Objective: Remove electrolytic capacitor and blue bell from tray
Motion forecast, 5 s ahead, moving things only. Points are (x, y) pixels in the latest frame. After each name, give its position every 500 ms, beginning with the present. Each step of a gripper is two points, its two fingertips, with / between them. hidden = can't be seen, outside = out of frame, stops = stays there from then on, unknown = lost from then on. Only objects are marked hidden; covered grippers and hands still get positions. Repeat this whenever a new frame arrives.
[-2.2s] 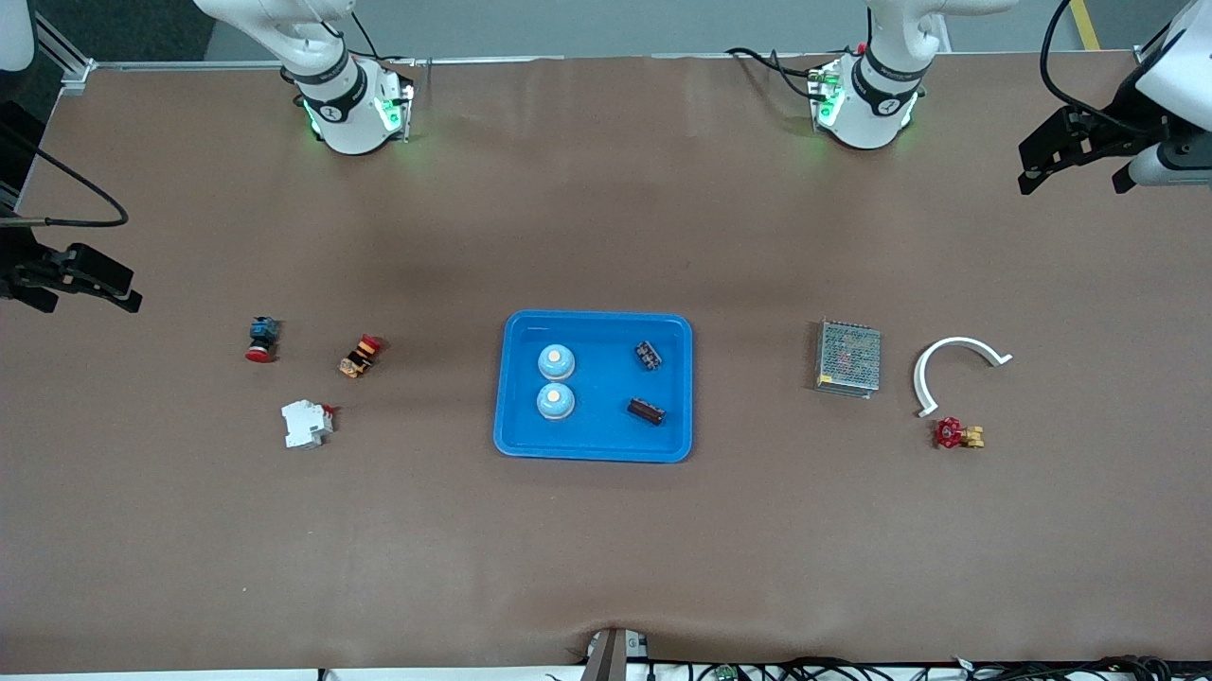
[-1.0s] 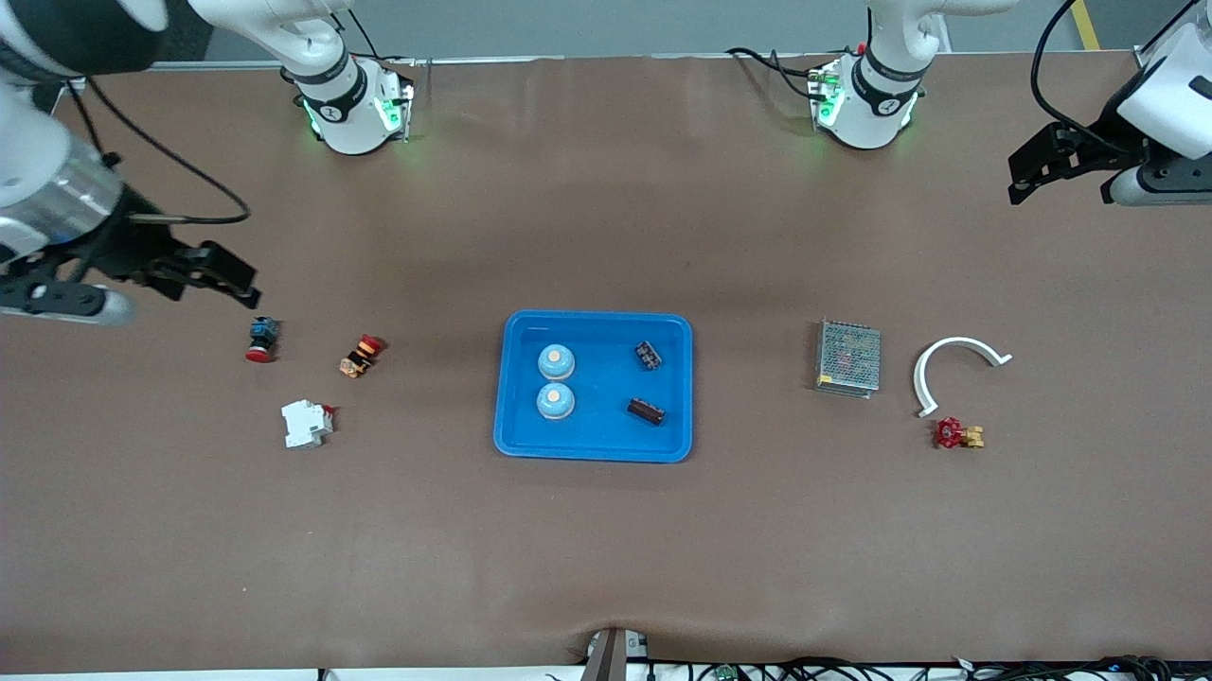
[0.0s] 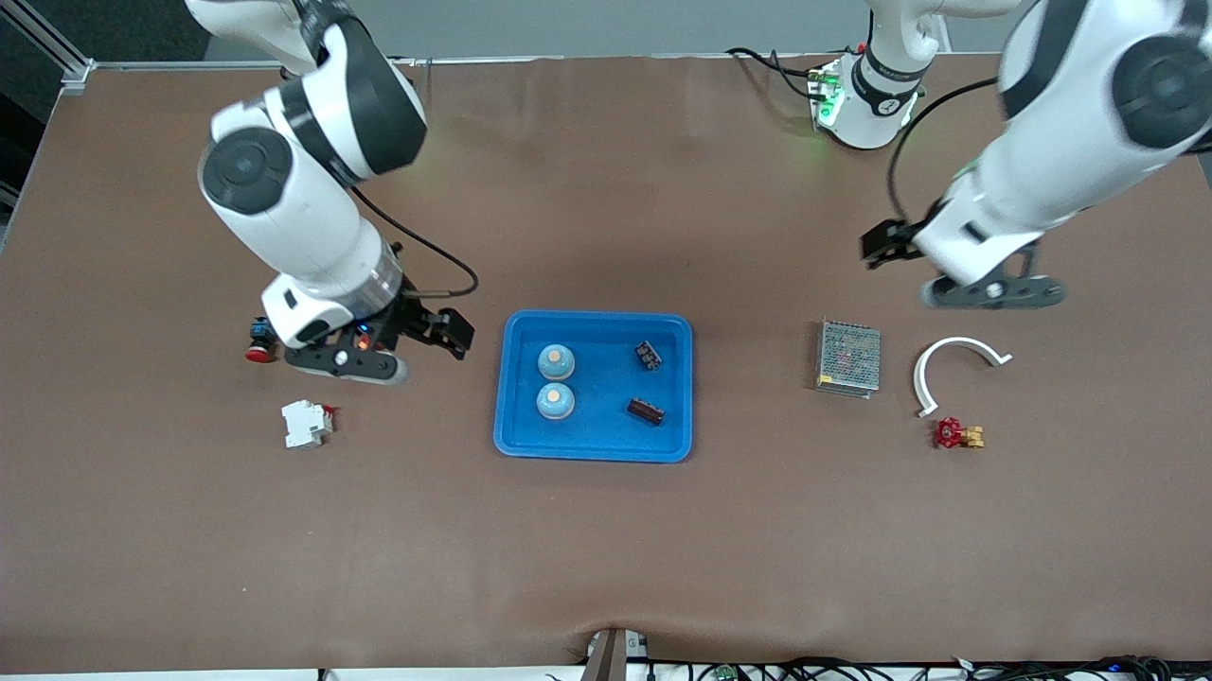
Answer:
blue dome bell: (555, 401) (555, 401) (555, 401) (555, 401) (555, 401) (555, 401) (555, 401) (555, 401) (552, 399) (470, 398) (297, 404)
robot's left gripper: (869, 265)/(940, 265) (727, 328)/(785, 315) (649, 358)/(688, 338) (636, 362)/(667, 343) (642, 359)/(662, 347) (645, 375)/(659, 366) (714, 377)/(731, 368) (817, 380)/(836, 372) (892, 367)/(912, 361) (966, 373)/(986, 367) (980, 389)/(997, 383)
robot's right gripper: (398, 346)/(461, 354) (458, 389)/(515, 398) (493, 399)/(545, 405) (508, 397)/(559, 402) (520, 400)/(570, 404) (525, 403)/(574, 406) (531, 400)/(579, 401) (538, 403)/(573, 403) (539, 405)/(574, 404) (479, 391)/(519, 383) (262, 413)/(302, 388)

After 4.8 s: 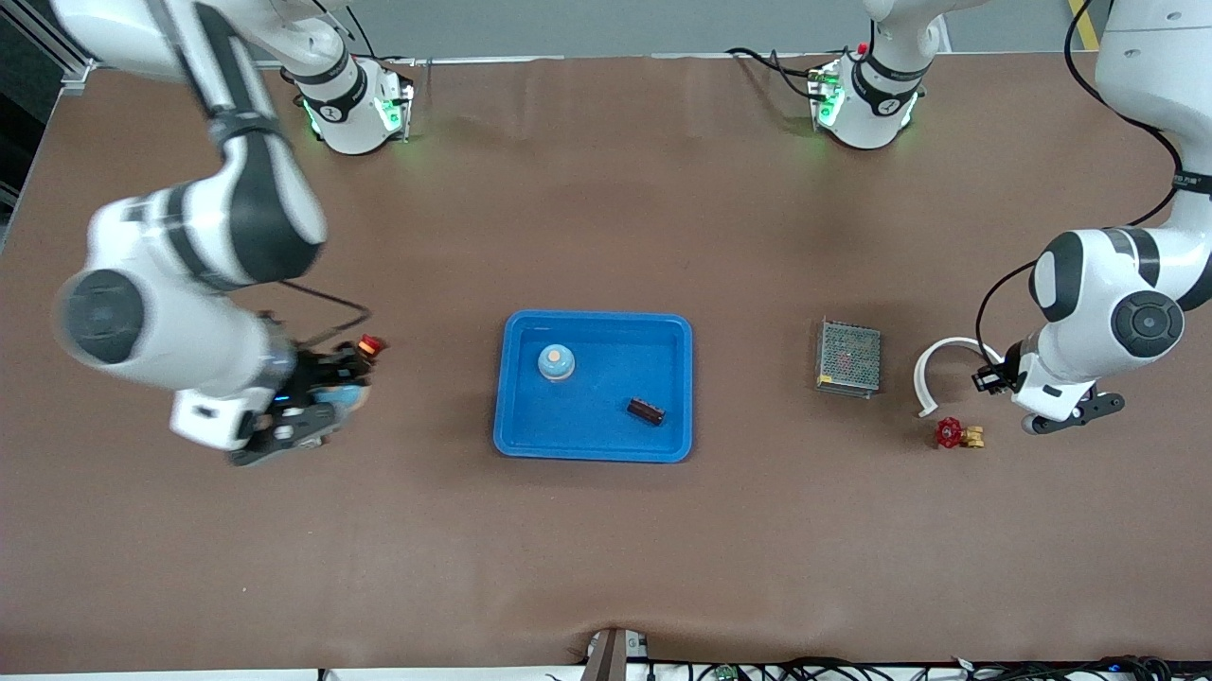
blue dome bell: (339, 399) (203, 417) (209, 441) (229, 447) (242, 447) stops
robot's left gripper: (983, 383)/(1001, 377) (968, 393)/(985, 387) (957, 398)/(986, 388) (950, 415)/(999, 398) (866, 416)/(913, 389) (738, 407)/(781, 375) (661, 404)/(698, 369) (633, 414)/(660, 383) (627, 415)/(649, 388) (635, 419)/(655, 395) (634, 418)/(644, 407)
robot's right gripper: (322, 400)/(364, 380) (179, 433)/(214, 402) (192, 459)/(218, 425) (208, 469)/(232, 436) (231, 462)/(252, 433) (232, 461)/(255, 429) (229, 465)/(262, 423) (222, 443)/(266, 411) (278, 410)/(333, 395) (387, 381)/(445, 384) (473, 366)/(528, 375)

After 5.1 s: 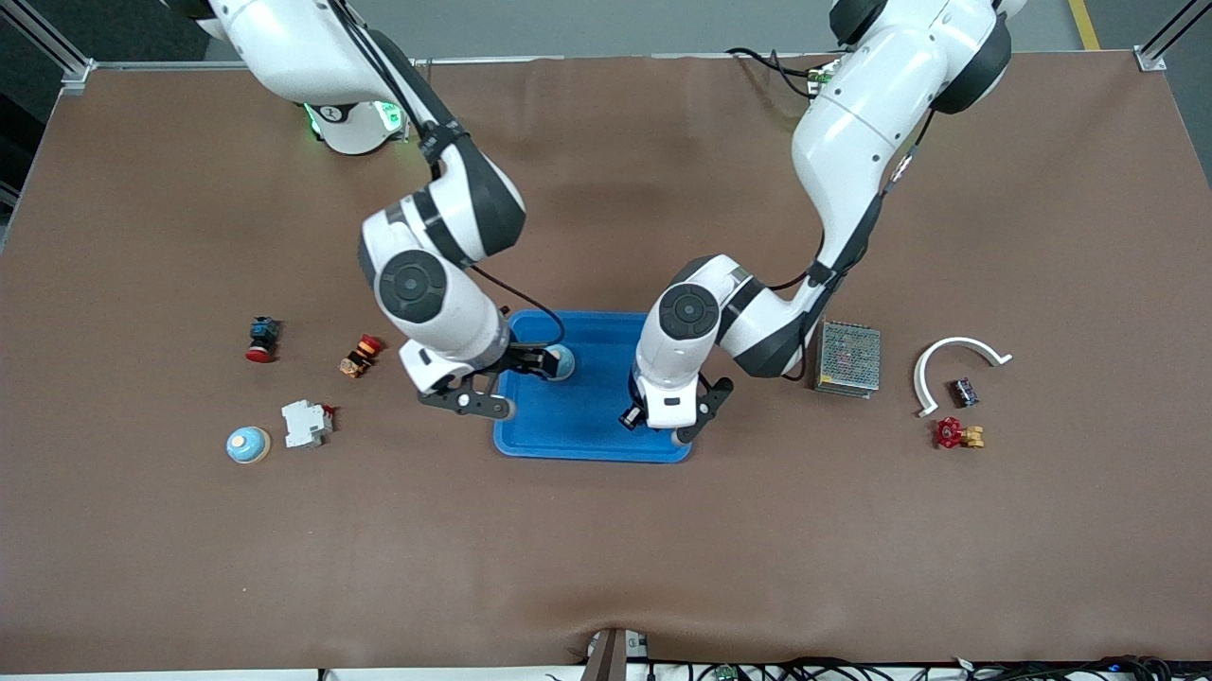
blue dome bell: (555, 361) (555, 361) (555, 361) (555, 361) (554, 360) (554, 357) (553, 354) (453, 337) (313, 320) (275, 341) (285, 342)
dark brown electrolytic capacitor: (640, 418) (704, 410) (795, 377) (891, 343) (926, 327) (925, 320) stops
robot's left gripper: (639, 421)/(649, 409) (708, 414)/(721, 402) (803, 379)/(818, 370) (896, 340)/(911, 331) (946, 320)/(961, 313) (923, 313)/(937, 306) (910, 320)/(935, 308) (933, 358)/(980, 337) (959, 371)/(1019, 347) (989, 343)/(1059, 317) (1002, 303)/(1081, 284)
robot's right gripper: (491, 364)/(545, 373) (521, 364)/(572, 370) (525, 365)/(574, 370) (527, 368)/(575, 374) (534, 364)/(581, 368) (542, 366)/(574, 369) (539, 361)/(572, 364) (451, 319)/(492, 316) (295, 320)/(336, 306) (257, 349)/(293, 331) (269, 355)/(301, 337)

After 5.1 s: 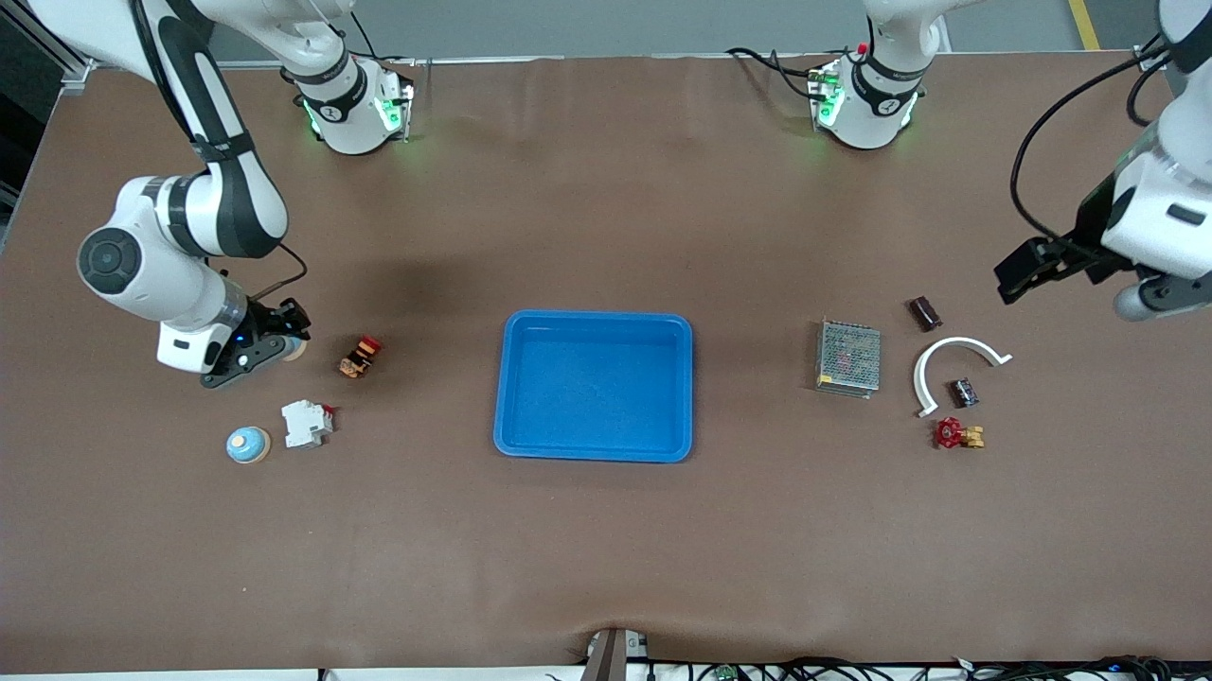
blue dome bell: (286, 342) (296, 341) (308, 344) stops
robot's left gripper: (1007, 295)/(1087, 277) (1043, 240)/(1128, 230) (1050, 225)/(1135, 214) (1060, 222)/(1144, 210) (1054, 222)/(1138, 211) (1022, 221)/(1106, 213) (1011, 221)/(1094, 215) stops
robot's right gripper: (272, 353)/(304, 335) (279, 348)/(311, 332) (295, 355)/(325, 339) (301, 360)/(331, 344) (293, 363)/(336, 340) (272, 366)/(318, 342) (174, 338)/(238, 315) (62, 239)/(144, 227) (46, 233)/(121, 235) (20, 235)/(101, 235) (23, 238)/(104, 237)

